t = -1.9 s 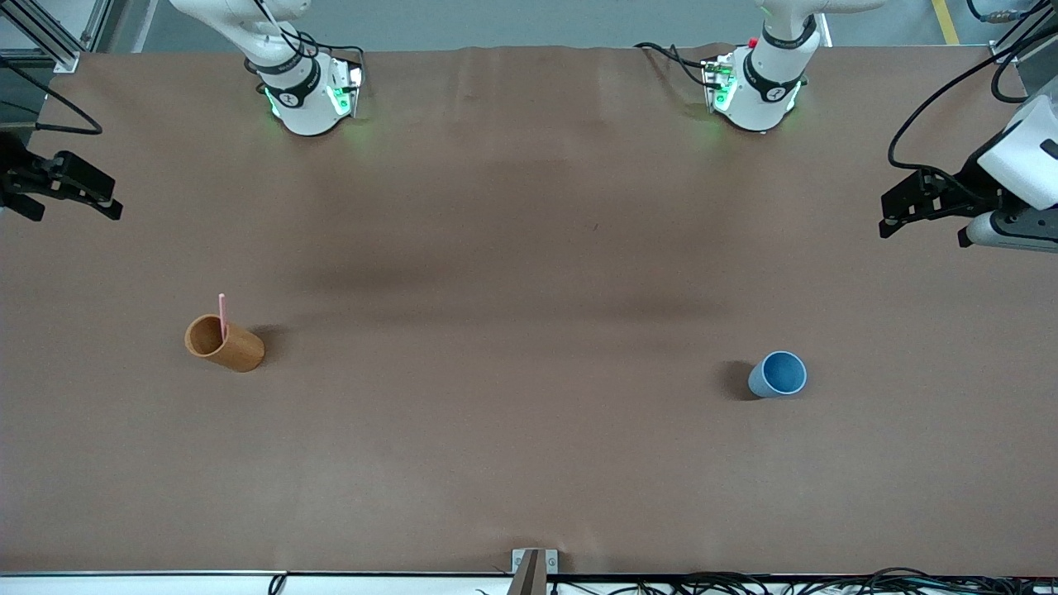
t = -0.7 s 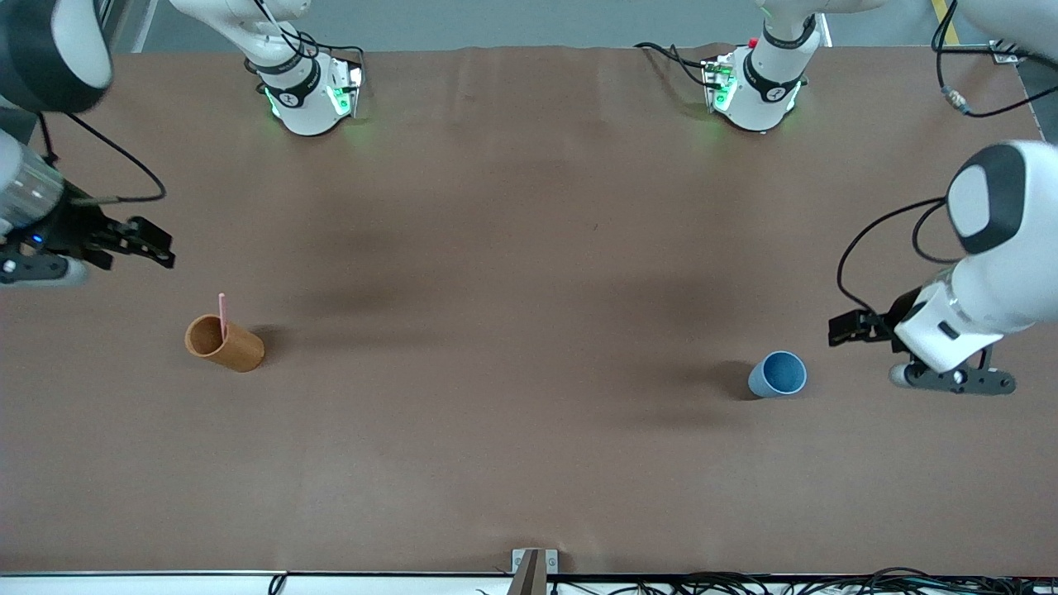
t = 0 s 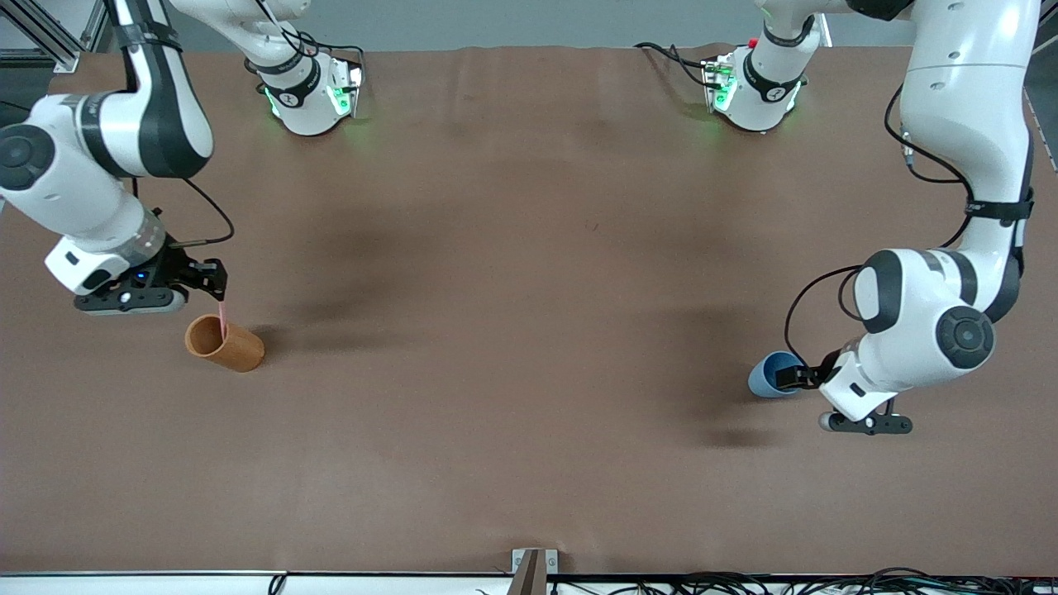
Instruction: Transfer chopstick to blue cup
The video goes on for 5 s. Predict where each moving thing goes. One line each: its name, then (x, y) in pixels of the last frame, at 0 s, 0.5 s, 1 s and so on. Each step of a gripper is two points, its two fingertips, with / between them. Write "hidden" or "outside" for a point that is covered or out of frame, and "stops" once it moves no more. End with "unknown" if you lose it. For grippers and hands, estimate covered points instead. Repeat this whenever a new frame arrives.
pink chopstick: (223, 327) (223, 327) (223, 327) (223, 327) (221, 327) (220, 327) (218, 326) (219, 325) (219, 324) (215, 324) (173, 304)
blue cup: (777, 375) (779, 375) (782, 373) (783, 374) (781, 374) (771, 385) (668, 358) (620, 343) (573, 327) (549, 317) (549, 314)
robot's left gripper: (780, 385)/(827, 387) (778, 385)/(808, 386) (782, 386)/(818, 388) (787, 374)/(828, 376) (781, 378)/(809, 379) (787, 386)/(790, 386) (679, 355)/(682, 354) (569, 310)/(571, 310) (559, 312)/(561, 312) (562, 316)/(567, 314) (567, 326)/(603, 315)
robot's right gripper: (187, 298)/(221, 296) (207, 303)/(229, 301) (206, 304)/(223, 303) (204, 302)/(219, 301) (206, 300)/(221, 299) (200, 297)/(216, 296) (198, 294)/(213, 293) (203, 289)/(215, 288) (200, 293)/(211, 292) (200, 293)/(205, 293) (146, 268)/(152, 268)

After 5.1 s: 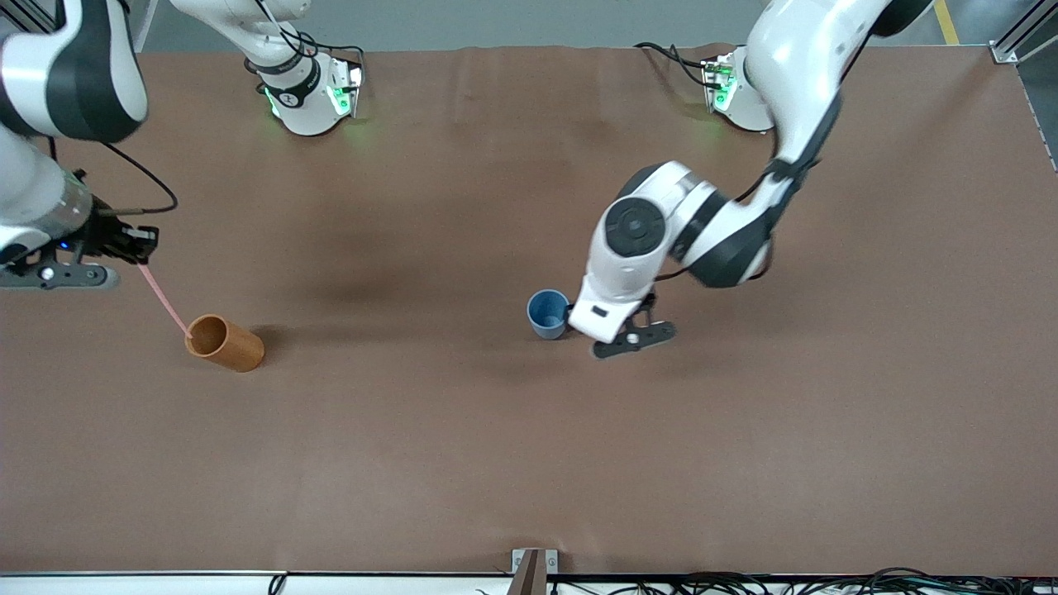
pink chopstick: (164, 299) (160, 255) (305, 256) (479, 259) (547, 263) (553, 279) (559, 292) stops
robot's left gripper: (582, 327)/(624, 315) (725, 305)/(785, 300) (837, 239)/(909, 245) (847, 218)/(917, 223) (854, 225)/(924, 229) (855, 225)/(925, 230) (854, 227)/(924, 232) (852, 226)/(922, 231) (850, 226)/(919, 231) (850, 226)/(919, 233) (860, 227)/(929, 234)
robot's right gripper: (137, 257)/(143, 257) (120, 210)/(127, 210) (285, 203)/(291, 204) (481, 213)/(487, 215) (549, 219)/(554, 221) (563, 238)/(568, 239) (560, 251)/(575, 257) (480, 252)/(531, 270) (254, 255)/(316, 267) (106, 215)/(173, 220) (13, 203)/(89, 206)

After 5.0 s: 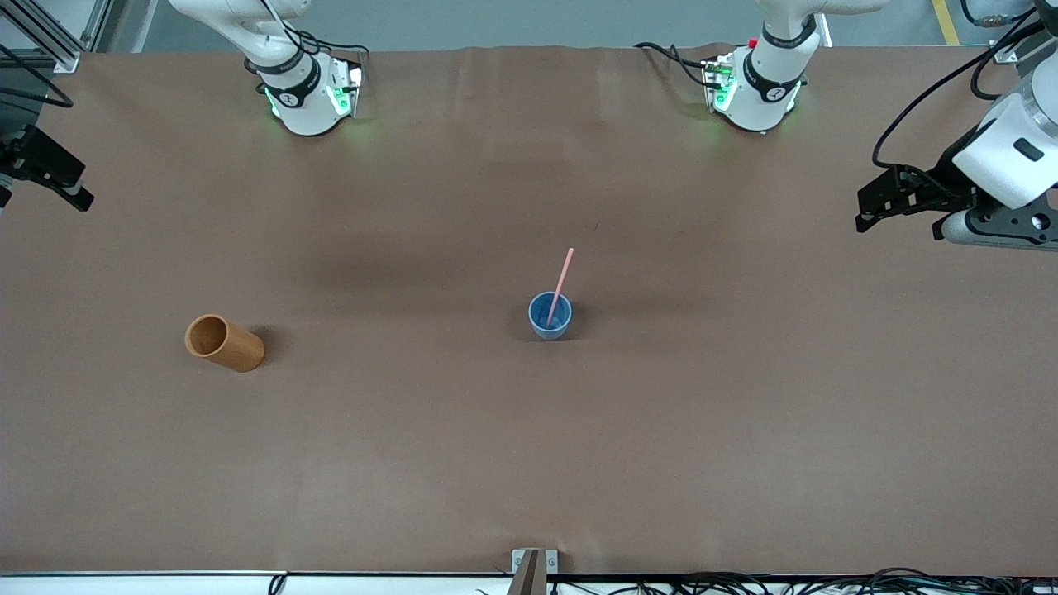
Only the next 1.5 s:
robot's right gripper: (12, 203)/(89, 206) (60, 208)/(132, 207) (63, 214)/(136, 211) unknown

